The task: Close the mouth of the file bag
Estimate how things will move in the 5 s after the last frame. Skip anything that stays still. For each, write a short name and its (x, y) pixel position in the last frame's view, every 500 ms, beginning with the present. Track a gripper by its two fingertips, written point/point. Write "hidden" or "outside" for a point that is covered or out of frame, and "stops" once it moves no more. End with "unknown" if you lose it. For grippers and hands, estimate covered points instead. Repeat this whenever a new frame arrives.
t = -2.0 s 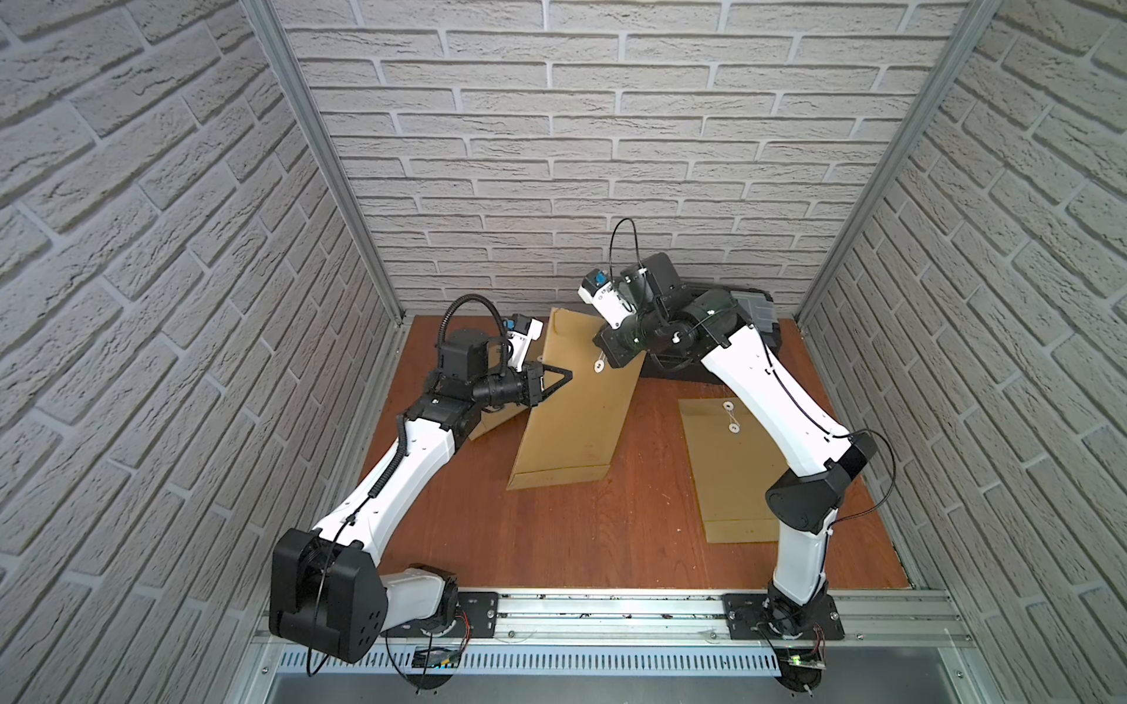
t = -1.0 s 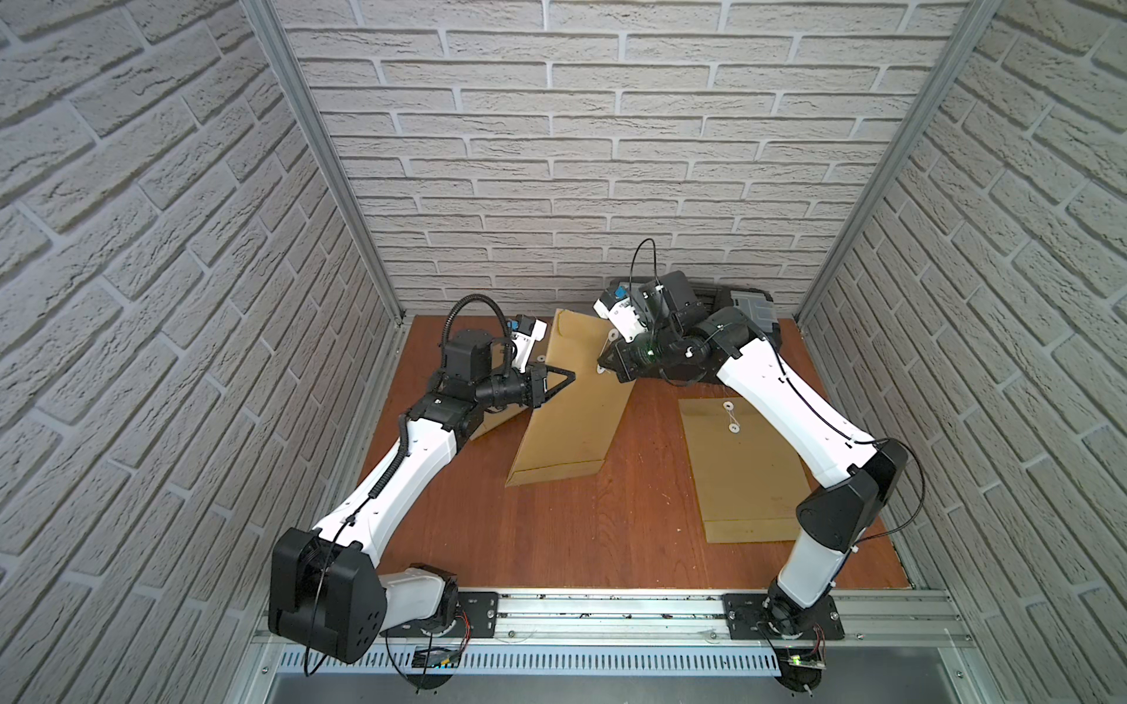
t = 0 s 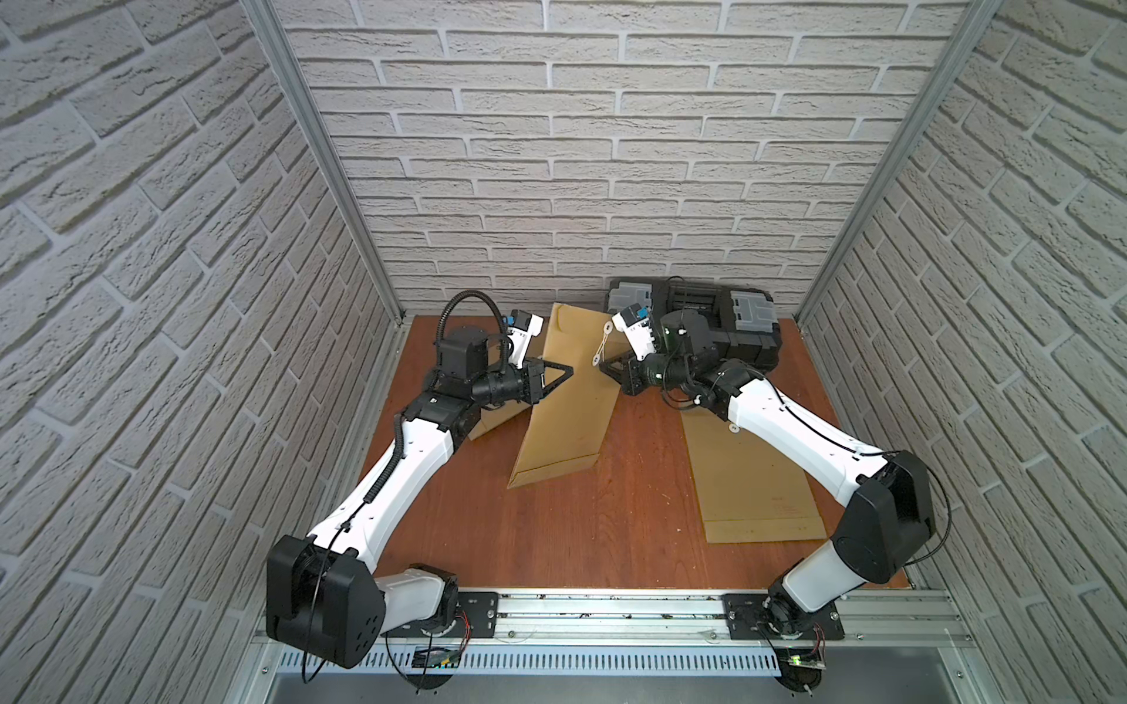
brown paper file bag: (570, 396) (573, 394) (575, 394) (576, 396) (576, 400) (582, 409) (583, 408) (577, 401) (571, 397) (599, 442) (632, 458)
robot's left gripper: (571, 371)/(573, 372) (571, 367)/(572, 367) (571, 369)/(572, 369) (572, 373)/(573, 373) (573, 379)/(574, 379) (574, 386)/(575, 386) (575, 386)/(576, 387) (570, 377)/(571, 377) (557, 370)/(558, 370) (581, 406)/(582, 406) (603, 426)/(604, 425)
robot's right gripper: (602, 366)/(604, 365) (601, 360)/(602, 360) (623, 350)/(623, 350) (630, 341)/(630, 341) (635, 336)/(635, 336) (630, 328)/(630, 328) (614, 327)/(615, 327) (604, 349)/(604, 349) (606, 373)/(613, 370) (653, 356)/(666, 355) (656, 357)/(669, 356)

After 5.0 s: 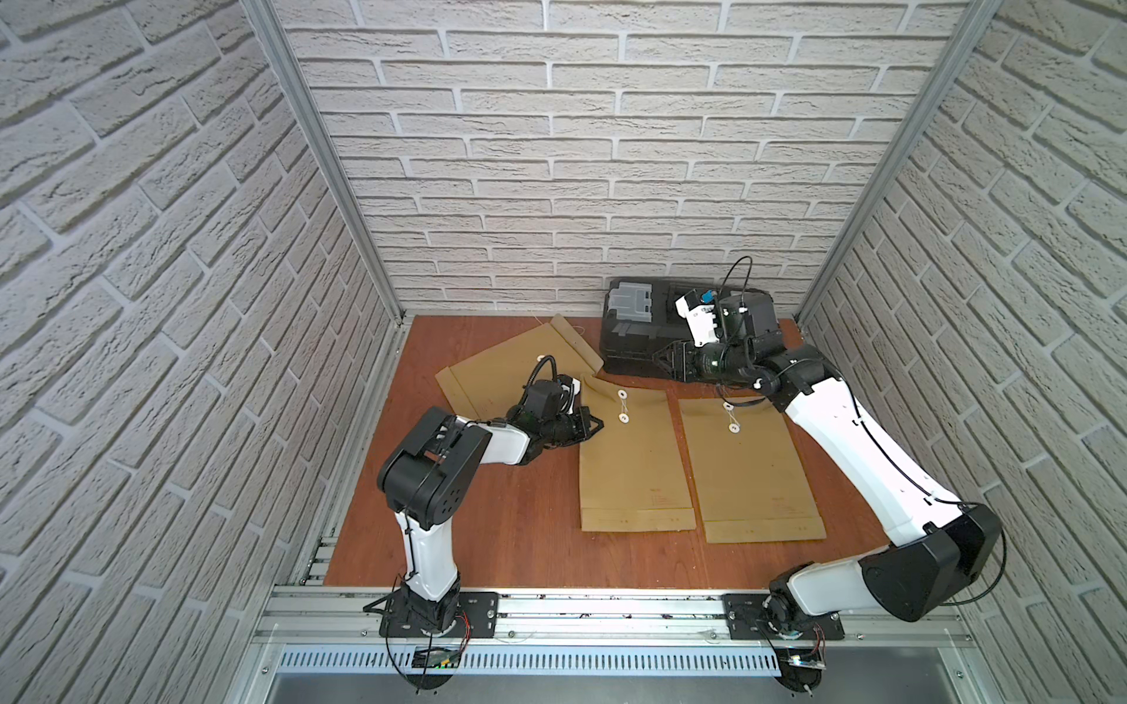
brown paper file bag: (632, 458) (662, 456) (664, 464) stops
brown paper file bag: (748, 468) (770, 468) stops
brown paper file bag: (518, 375) (518, 375) (518, 375) (518, 375) (518, 375) (515, 374) (504, 368) (518, 334) (577, 347) (582, 360) (585, 364)
robot's left gripper: (603, 426)/(604, 425) (632, 425)/(633, 425) (585, 415)/(615, 411) (465, 401)/(504, 389) (455, 392)/(493, 379) (456, 376)/(491, 364) (445, 365)/(480, 353) (441, 353)/(472, 343) (491, 331)/(512, 333) (537, 326)/(548, 334) (550, 328)/(553, 334)
robot's right gripper: (656, 357)/(669, 356) (661, 359)/(674, 358) (637, 377)/(653, 381) (573, 410)/(590, 420) (545, 383)/(557, 399) (548, 377)/(550, 379) (535, 360)/(535, 360) (542, 321)/(542, 321) (616, 340)/(616, 340) (627, 354)/(627, 354) (634, 345)/(634, 345)

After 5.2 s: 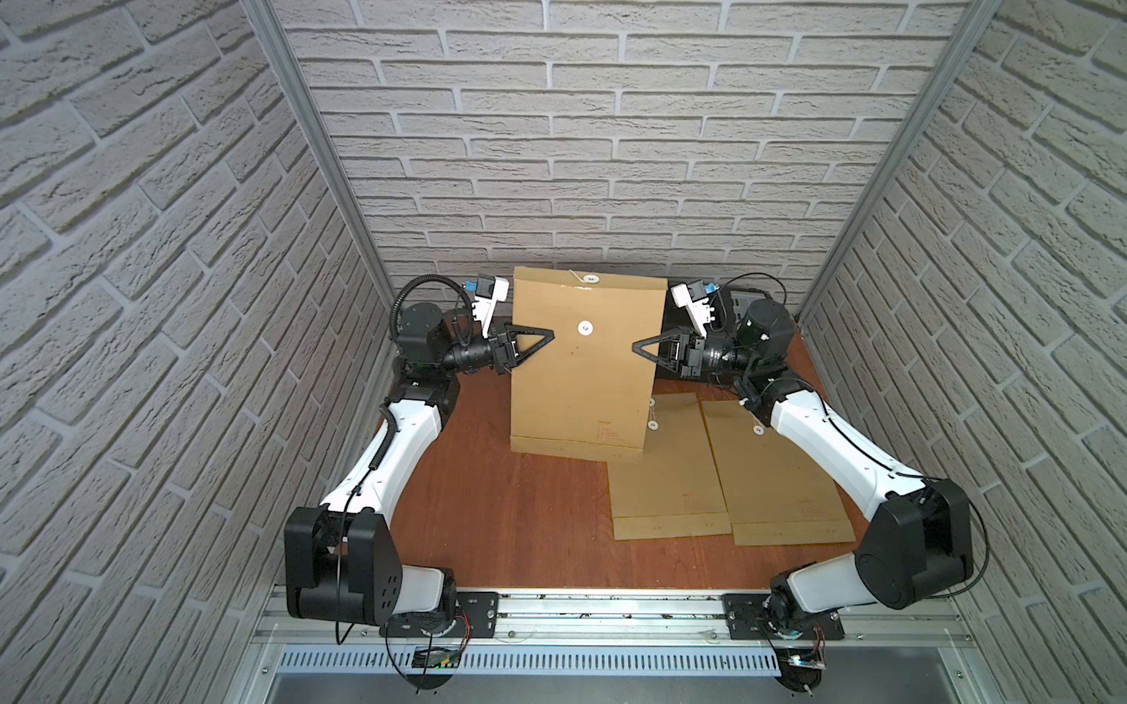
brown paper file bag: (585, 363) (585, 365) (576, 371) (563, 391) (555, 403) (541, 398) (535, 394) (534, 388) (530, 375) (530, 366) (537, 356)
robot's left gripper: (551, 332)/(553, 335) (554, 339)/(554, 340) (550, 345)/(551, 346) (559, 381)/(560, 382) (575, 398)/(575, 400) (571, 391)/(571, 393) (564, 386)/(564, 388) (562, 384)/(563, 386) (541, 360)/(542, 362) (530, 346)/(531, 348) (536, 334)/(538, 335)
robot's right gripper: (633, 347)/(633, 347) (633, 350)/(633, 349) (640, 348)/(641, 348) (652, 334)/(669, 338) (607, 367)/(629, 364) (637, 388)/(658, 385) (665, 376)/(686, 376) (634, 388)/(654, 391) (665, 396)/(686, 399) (651, 394)/(665, 391) (620, 382)/(630, 374)

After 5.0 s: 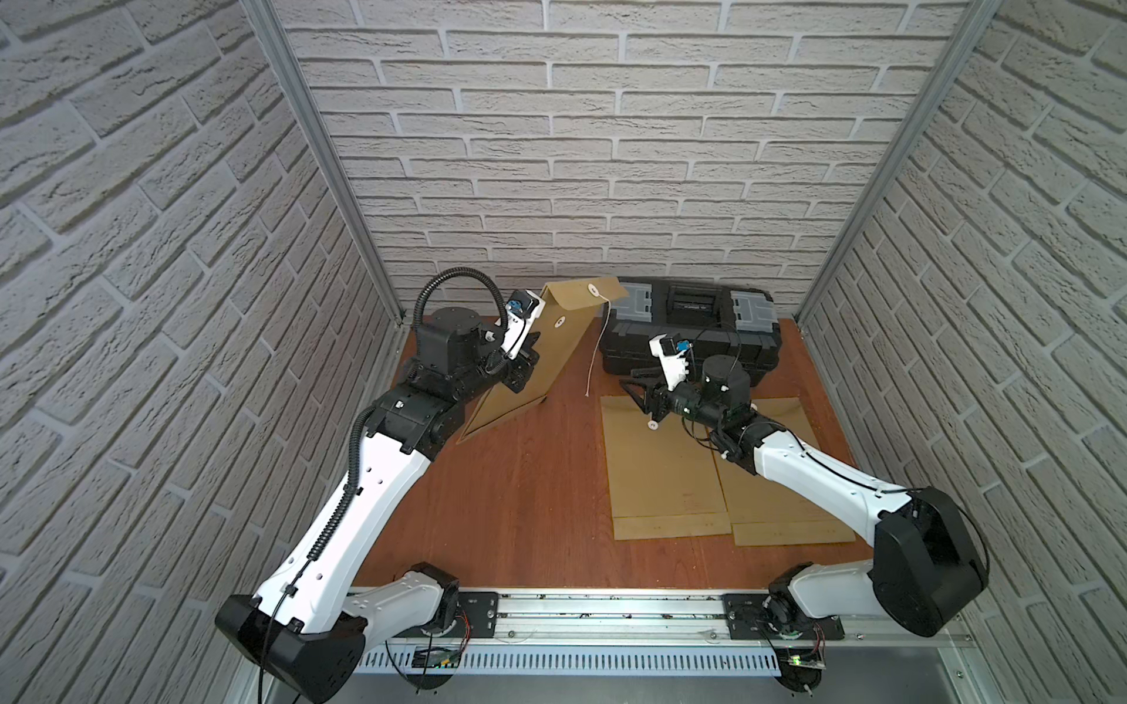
brown paper file bag: (537, 356) (543, 351) (546, 349) (546, 350) (550, 354) (564, 366) (582, 372) (585, 375) (581, 374) (589, 377) (591, 375)
robot's left gripper: (536, 334)/(538, 335) (540, 328)/(542, 329) (543, 329)/(545, 330) (544, 329)/(546, 330) (544, 328)/(545, 330) (553, 343)/(554, 344) (567, 348)/(568, 348) (560, 353)/(561, 353) (559, 346)/(560, 346) (571, 353)/(571, 352) (575, 356)/(575, 356)
robot's right gripper: (620, 382)/(630, 374) (609, 371)/(618, 364) (603, 367)/(612, 360) (602, 368)/(608, 363) (602, 365)/(602, 365) (551, 404)/(551, 404) (532, 418)/(532, 417) (559, 406)/(560, 406) (573, 412)/(573, 412) stops

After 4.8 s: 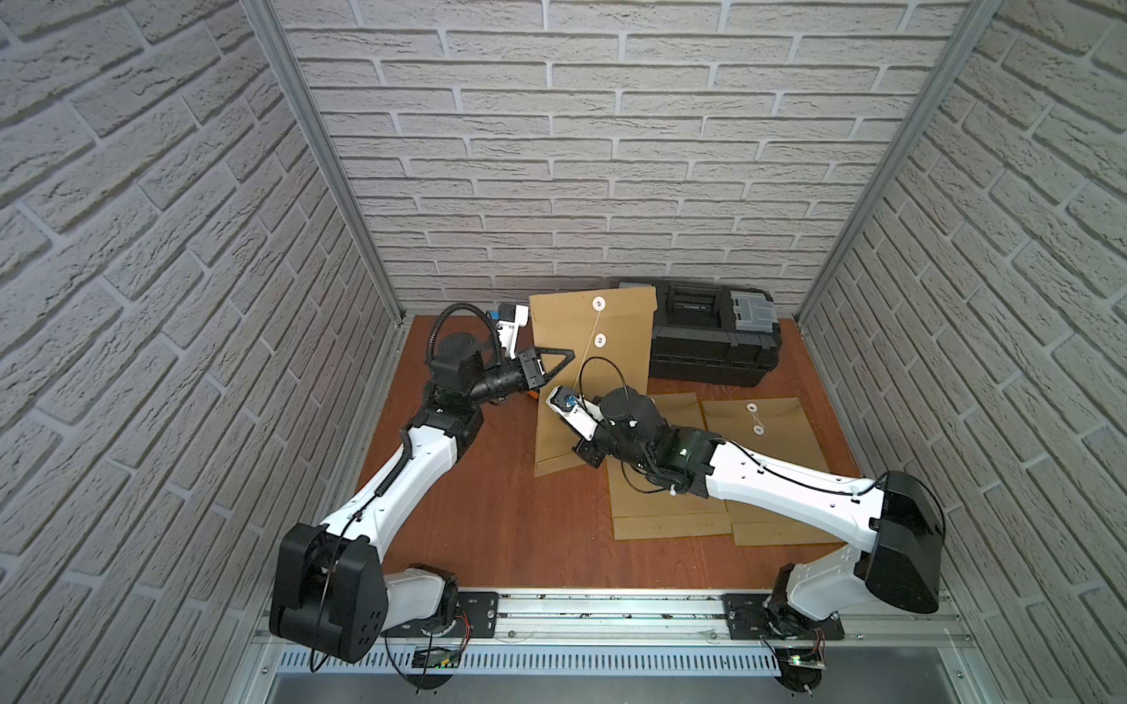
brown paper file bag: (590, 378) (593, 368) (591, 365) (583, 370) (588, 385) (597, 403) (601, 420) (594, 422) (585, 422) (583, 416) (580, 410)
robot's left gripper: (573, 355)/(573, 355) (576, 354)/(577, 353) (577, 353)/(577, 353) (568, 353)/(569, 353) (566, 358)/(566, 358) (579, 378)/(580, 378) (591, 394)/(591, 394) (586, 397)/(587, 397) (577, 398)/(578, 398) (577, 398)/(578, 398) (572, 383)/(573, 383)
robot's right gripper: (563, 419)/(563, 418) (578, 411)/(578, 411) (595, 401)/(596, 401) (630, 378)/(630, 378) (656, 343)/(657, 343) (653, 309)/(653, 309) (645, 321)/(645, 321) (621, 336)/(621, 336) (618, 352)/(618, 352) (599, 365)/(602, 363) (597, 381)/(603, 376)

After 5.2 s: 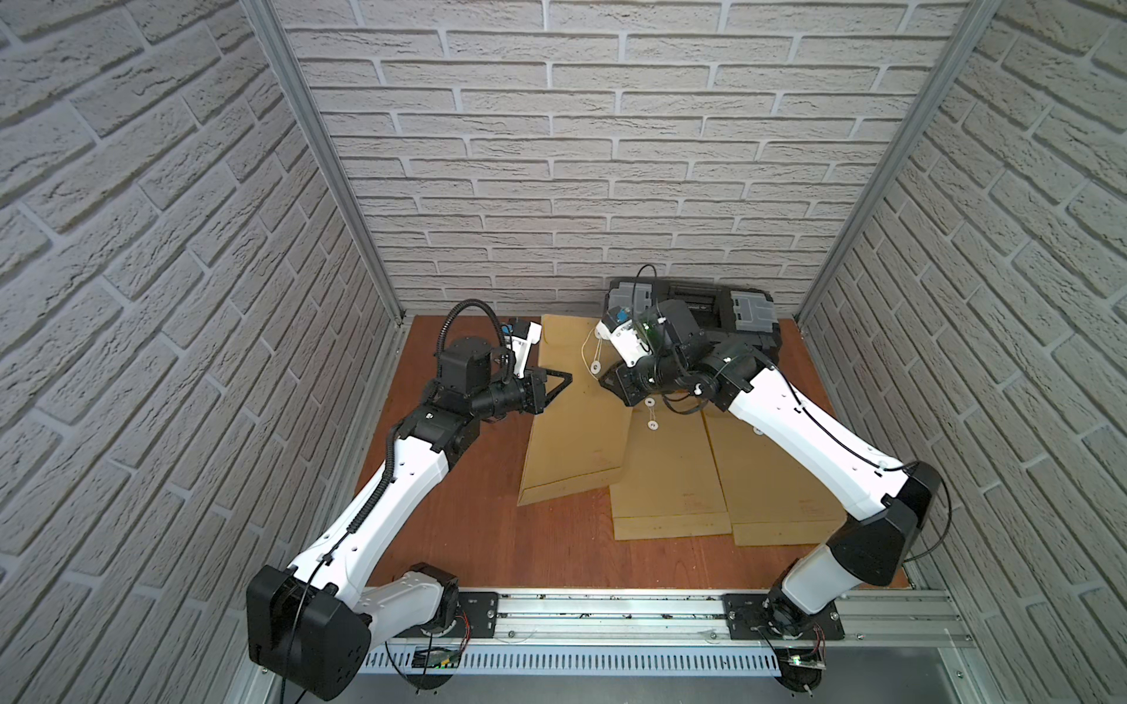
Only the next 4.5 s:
robot's right gripper: (603, 381)/(611, 376) (596, 369)/(606, 363) (582, 368)/(591, 363) (583, 372)/(589, 368) (579, 370)/(584, 366) (582, 369)/(582, 369) (585, 380)/(585, 380) (590, 380)/(591, 380) (607, 371)/(607, 371) (592, 384)/(592, 384)

